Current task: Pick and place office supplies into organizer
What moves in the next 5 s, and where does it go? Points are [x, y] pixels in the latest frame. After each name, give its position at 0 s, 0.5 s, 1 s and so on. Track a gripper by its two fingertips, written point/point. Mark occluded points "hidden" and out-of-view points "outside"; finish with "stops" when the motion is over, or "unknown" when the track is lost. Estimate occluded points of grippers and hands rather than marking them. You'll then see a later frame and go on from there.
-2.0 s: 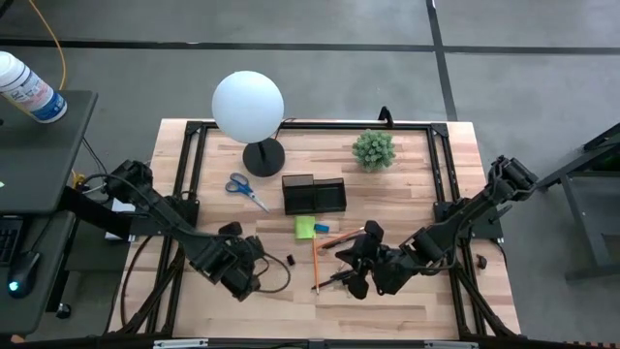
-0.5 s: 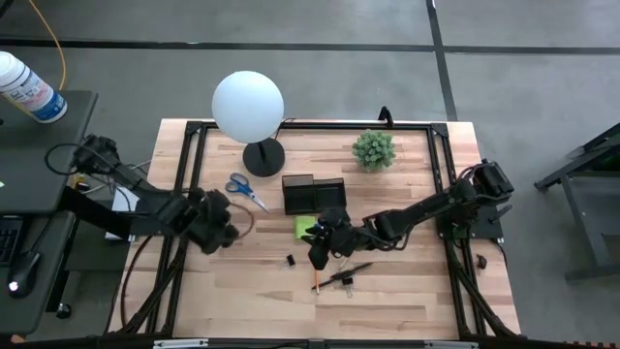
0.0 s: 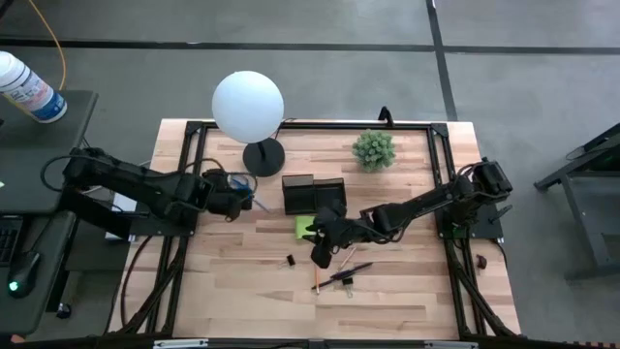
blue-handled scissors: [246, 191] [246, 191] [246, 191] [246, 191] [246, 191] [246, 194] [246, 198] [246, 202] [250, 203] [256, 204] [262, 197]
robot's left gripper: [234, 196]/[238, 196] [234, 193]/[238, 191] [228, 191]/[232, 188] [228, 193]/[232, 190] [226, 190]/[229, 186] [229, 193]/[232, 189] [228, 193]/[231, 189] [230, 189]/[231, 189] [236, 192]/[237, 192] [244, 198]/[244, 198] [256, 183]/[256, 183]
robot's right gripper: [303, 236]/[306, 229] [330, 228]/[331, 221] [334, 231]/[335, 224] [333, 233]/[333, 226] [332, 234]/[332, 227] [331, 235]/[331, 228] [331, 235]/[331, 228] [331, 236]/[331, 229] [330, 235]/[331, 229] [337, 234]/[338, 227] [341, 219]/[342, 211]

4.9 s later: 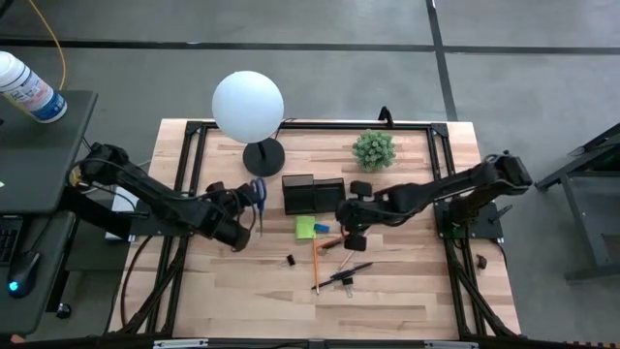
blue-handled scissors: [260, 200] [269, 186] [271, 182] [299, 180] [316, 162] [318, 167] [319, 170] [314, 169] [309, 170] [312, 173] [313, 177]
robot's left gripper: [253, 186]/[253, 186] [261, 168]/[261, 168] [264, 167]/[264, 167] [298, 162]/[298, 162] [316, 146]/[316, 146] [320, 151]/[320, 151] [317, 154]/[317, 154] [306, 154]/[306, 154] [304, 157]/[304, 157] [307, 159]/[310, 160] [305, 160]/[312, 162]

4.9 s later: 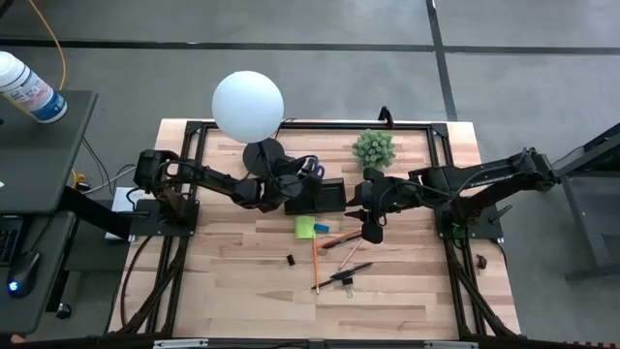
robot's left gripper: [306, 159]/[312, 161] [305, 161]/[313, 165] [299, 162]/[310, 168] [302, 181]/[310, 190] [310, 207]/[314, 217] [290, 244]/[293, 257] [276, 247]/[277, 262] [277, 244]/[278, 259] [278, 246]/[283, 259] [279, 242]/[284, 254] [279, 248]/[283, 258]
robot's right gripper: [345, 214]/[345, 207] [345, 214]/[345, 207] [345, 217]/[345, 209] [345, 214]/[345, 207] [347, 218]/[345, 210] [353, 234]/[353, 227] [338, 237]/[339, 231] [336, 237]/[338, 232] [336, 238]/[338, 232] [336, 235]/[337, 229] [334, 233]/[336, 227]

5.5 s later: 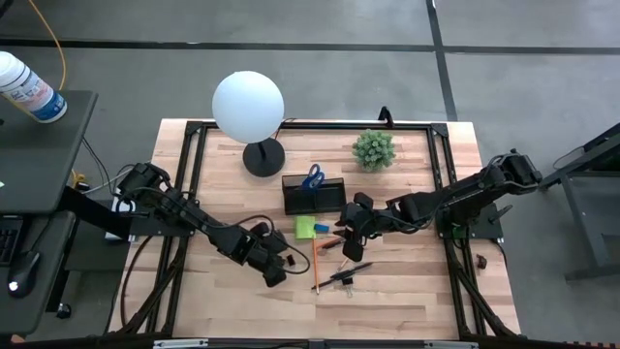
robot's left gripper: [281, 251]/[284, 261] [284, 250]/[288, 261] [280, 250]/[284, 260] [281, 250]/[284, 260] [281, 251]/[285, 261] [282, 252]/[286, 262] [283, 256]/[284, 260] [282, 260]/[283, 260] [281, 260]/[281, 260] [288, 235]/[288, 235] [297, 210]/[297, 210]
robot's right gripper: [333, 232]/[335, 226] [333, 232]/[335, 226] [333, 232]/[335, 226] [332, 232]/[334, 226] [332, 232]/[334, 225] [332, 232]/[333, 225] [331, 231]/[333, 224] [331, 230]/[333, 224] [331, 229]/[333, 222] [332, 239]/[334, 232] [333, 247]/[335, 240]

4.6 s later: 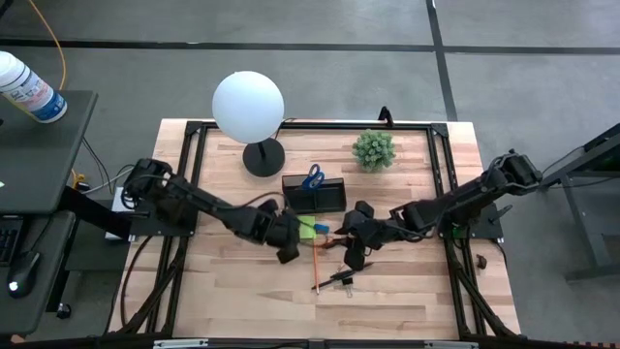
robot's left gripper: [291, 229]/[291, 229] [298, 206]/[298, 206] [302, 201]/[302, 201] [303, 199]/[303, 200] [303, 199]/[304, 202] [303, 227]/[304, 231] [304, 260]/[305, 264] [302, 270]/[302, 274] [292, 287]/[292, 291] [286, 303]/[286, 307] [283, 317]/[283, 321]
robot's right gripper: [333, 242]/[334, 235] [333, 247]/[335, 240] [333, 245]/[335, 239] [333, 245]/[335, 239] [332, 246]/[333, 239] [335, 252]/[336, 245] [361, 272]/[363, 266] [353, 291]/[357, 287] [353, 288]/[358, 284] [347, 292]/[353, 287] [350, 295]/[356, 292]

